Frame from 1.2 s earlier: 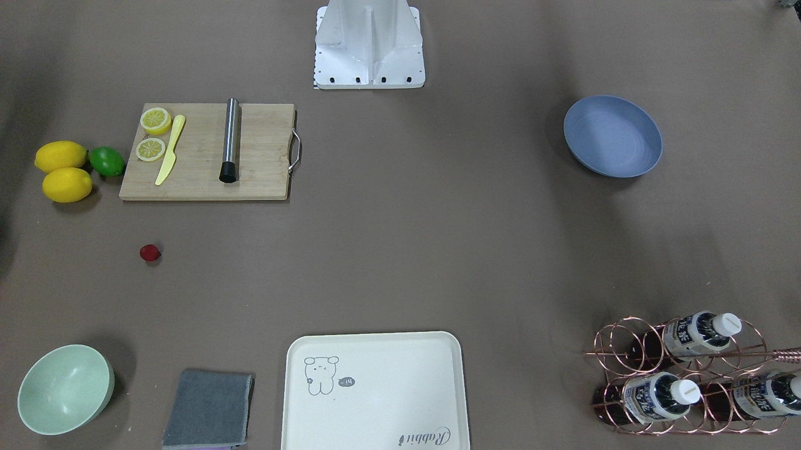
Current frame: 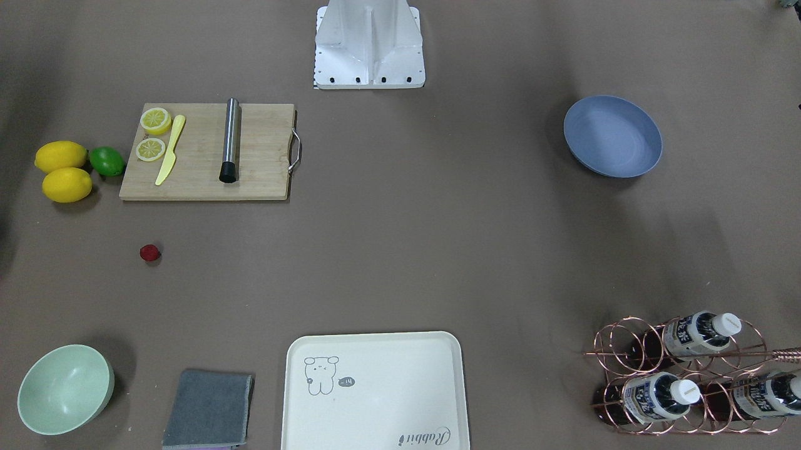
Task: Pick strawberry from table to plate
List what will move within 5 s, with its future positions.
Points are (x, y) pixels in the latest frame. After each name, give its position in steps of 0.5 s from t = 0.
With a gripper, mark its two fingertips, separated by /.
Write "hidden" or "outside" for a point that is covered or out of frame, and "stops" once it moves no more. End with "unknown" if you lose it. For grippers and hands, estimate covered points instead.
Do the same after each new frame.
blue plate: (613, 136) (613, 136) (613, 136) (613, 136) (612, 137) (601, 144) (589, 151) (562, 166) (489, 179) (414, 188) (356, 195)
robot's left gripper: outside outside/(791, 118) outside/(782, 131) (768, 153)/(729, 148) (691, 163)/(659, 157) (663, 164)/(636, 158) (644, 157)/(641, 156) (607, 164)/(606, 164) (529, 193)/(527, 193) (438, 188)/(436, 188) (409, 182)/(407, 182)
robot's right gripper: outside outside outside outside outside outside outside outside (99, 237)/(47, 247) (139, 239)/(89, 248) (159, 245)/(112, 254)

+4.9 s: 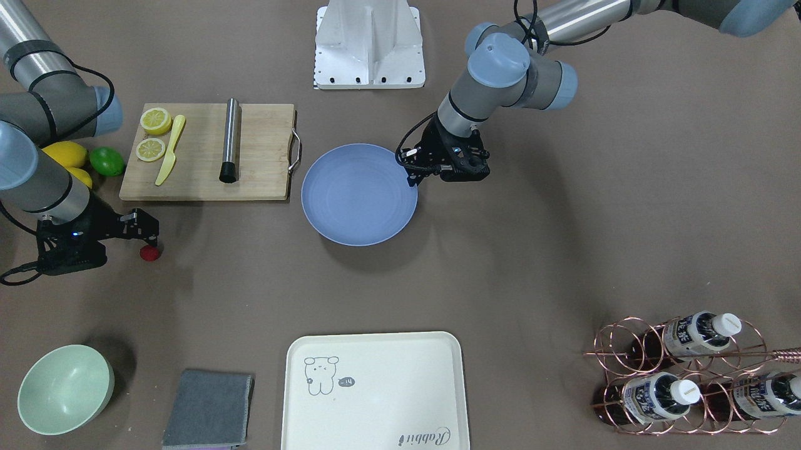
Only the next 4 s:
blue plate: (359, 194) (349, 197) (342, 199) stops
red strawberry: (150, 252) (150, 252) (171, 246) (233, 226) (295, 207) (341, 193) stops
robot's left gripper: (412, 183)/(410, 183) (400, 180)/(398, 180) (405, 180)/(389, 179) (464, 192)/(429, 191) (539, 211)/(503, 208) (553, 212)/(517, 208) (572, 211)/(535, 208) (676, 209)/(637, 201) (768, 179)/(726, 168)
robot's right gripper: (154, 244)/(106, 253) (166, 248)/(124, 257) (161, 254)/(145, 257) (234, 244)/(219, 247) (334, 200)/(319, 203) (351, 195)/(332, 199) (340, 199)/(297, 206) (184, 219)/(136, 230) outside

